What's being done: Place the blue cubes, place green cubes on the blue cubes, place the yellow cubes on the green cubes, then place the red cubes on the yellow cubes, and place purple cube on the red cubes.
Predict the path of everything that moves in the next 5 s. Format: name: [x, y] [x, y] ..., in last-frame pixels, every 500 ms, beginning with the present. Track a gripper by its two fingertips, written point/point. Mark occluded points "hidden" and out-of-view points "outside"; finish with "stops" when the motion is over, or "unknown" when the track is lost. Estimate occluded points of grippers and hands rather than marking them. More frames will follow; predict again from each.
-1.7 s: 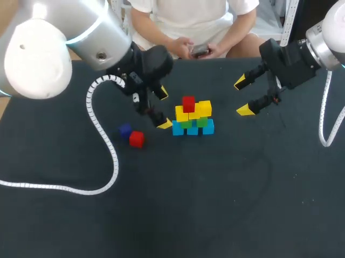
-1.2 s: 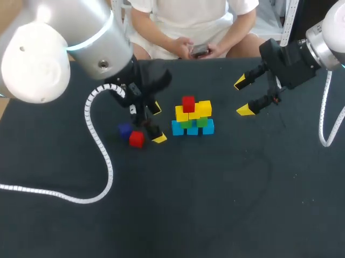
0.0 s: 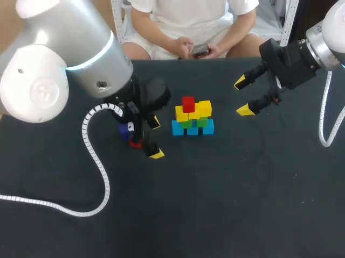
red cube: [137, 139] [137, 139] [137, 139] [137, 139] [137, 139] [137, 139] [137, 142] [140, 151] [152, 156] [171, 158] [191, 160]
robot's left gripper: [156, 127]/[159, 155] [140, 131]/[139, 158] [141, 128]/[138, 154] [140, 129]/[135, 154] [141, 128]/[137, 152] [141, 128]/[137, 151] [139, 134]/[136, 150] [140, 143]/[139, 150] [152, 148]/[153, 155] [175, 150]/[176, 158] [191, 151]/[193, 160]

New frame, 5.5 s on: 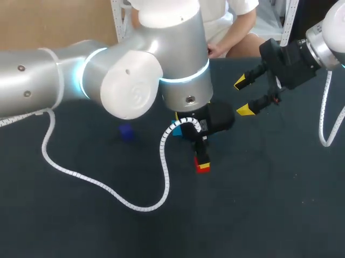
robot's left gripper: [202, 157]/[204, 165] [200, 158]/[202, 167] [200, 162]/[203, 171] [200, 156]/[206, 179] [193, 143]/[196, 171] [168, 127]/[172, 155] [144, 104]/[146, 132] [138, 86]/[142, 114] [148, 78]/[150, 105] [141, 75]/[144, 101] [139, 76]/[142, 102]

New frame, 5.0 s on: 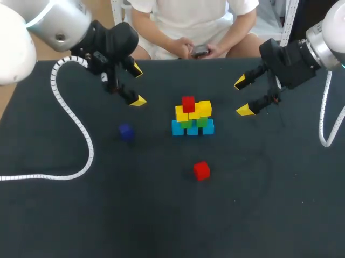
robot's right gripper: [239, 112]/[237, 88] [243, 115]/[241, 92] [250, 148]/[243, 122] [238, 187]/[225, 156] [213, 191]/[200, 161] [212, 183]/[198, 155] [211, 184]/[200, 157] [213, 183]/[202, 156] [210, 182]/[199, 156] [207, 178]/[199, 160] [204, 173]/[200, 165]

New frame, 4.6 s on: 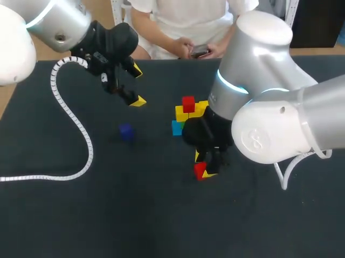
red cube: [202, 171] [201, 169] [214, 156] [224, 135] [231, 114] [225, 104] [222, 102] [221, 103] [215, 108] [212, 109] [209, 108]
robot's right gripper: [206, 176]/[199, 161] [204, 174]/[200, 165] [216, 161]/[214, 152] [230, 143]/[228, 133] [236, 118]/[233, 109] [226, 108]/[223, 99] [225, 106]/[222, 97] [226, 107]/[222, 97] [219, 113]/[216, 104] [216, 113]/[213, 105] [212, 111]/[209, 103]

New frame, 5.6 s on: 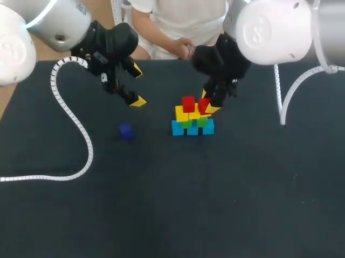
robot's right gripper: [209, 111]/[205, 103] [207, 109]/[204, 101] [206, 108]/[203, 100] [206, 109]/[202, 101] [205, 107]/[202, 99] [204, 107]/[201, 100] [204, 108]/[201, 101] [204, 107]/[201, 100] [204, 106]/[201, 99] [204, 108]/[199, 97] [210, 108]/[202, 88]

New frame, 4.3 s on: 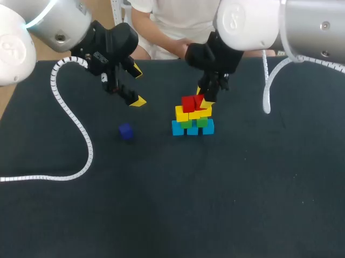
robot's left gripper: [139, 76]/[142, 102] [139, 76]/[142, 102] [139, 76]/[142, 102] [139, 76]/[142, 102] [139, 76]/[142, 102] [139, 76]/[142, 102] [139, 76]/[142, 102] [136, 83]/[140, 109] [123, 109]/[135, 130] [119, 125]/[131, 146] [102, 127]/[117, 145]
robot's right gripper: [203, 107]/[200, 99] [207, 110]/[199, 91] [215, 103]/[209, 82] [227, 100]/[223, 78] [237, 100]/[234, 78] [245, 94]/[242, 72] stops

